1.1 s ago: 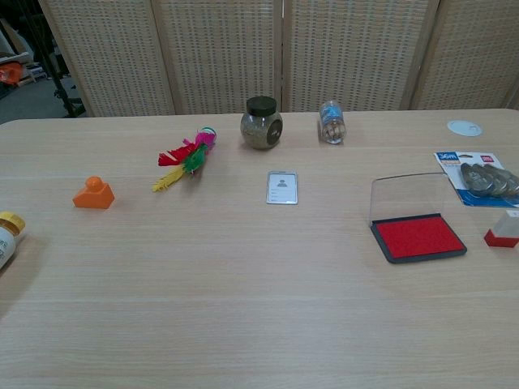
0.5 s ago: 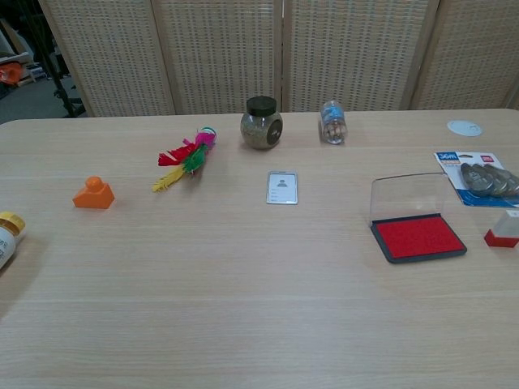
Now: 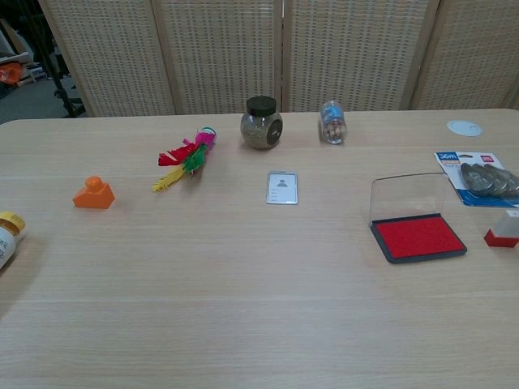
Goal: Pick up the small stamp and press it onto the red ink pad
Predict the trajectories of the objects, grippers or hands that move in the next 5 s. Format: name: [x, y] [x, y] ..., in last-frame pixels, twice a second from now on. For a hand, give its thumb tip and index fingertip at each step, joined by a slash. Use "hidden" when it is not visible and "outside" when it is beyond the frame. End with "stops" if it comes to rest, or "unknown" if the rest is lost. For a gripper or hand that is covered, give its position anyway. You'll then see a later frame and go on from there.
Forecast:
small white and red stamp: [504, 229] [504, 229] [504, 229] [504, 229] [504, 229] [504, 229] [503, 227] [492, 219] [448, 208] [414, 209] [420, 216]
five-fingered robot hand: outside outside outside [517, 203]/[513, 193] [517, 211]/[505, 199] [517, 218]/[505, 207] [516, 218]/[507, 209] [504, 212]/[497, 201] [459, 202]/[451, 189] [421, 203]/[414, 191] [424, 211]/[417, 199]

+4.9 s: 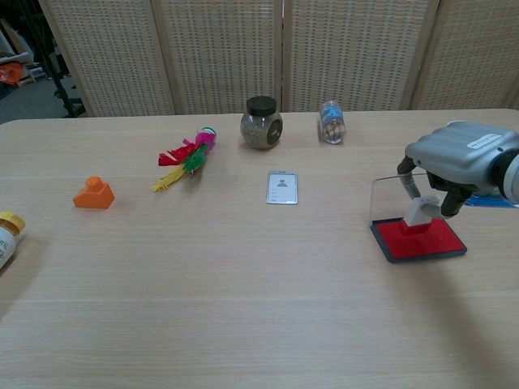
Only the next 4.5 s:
small white and red stamp: [419, 215] [423, 223] [424, 227] [425, 228] [426, 227] [426, 227] [427, 212] [459, 237] [464, 260] [467, 265]
five-fingered robot hand: [423, 209]/[417, 198] [427, 217]/[419, 206] [429, 222]/[421, 210] [430, 223]/[422, 211] [430, 223]/[423, 211] [431, 224]/[423, 211] [433, 210]/[426, 199] [467, 234]/[457, 224] [472, 258]/[462, 246] [477, 266]/[463, 250]

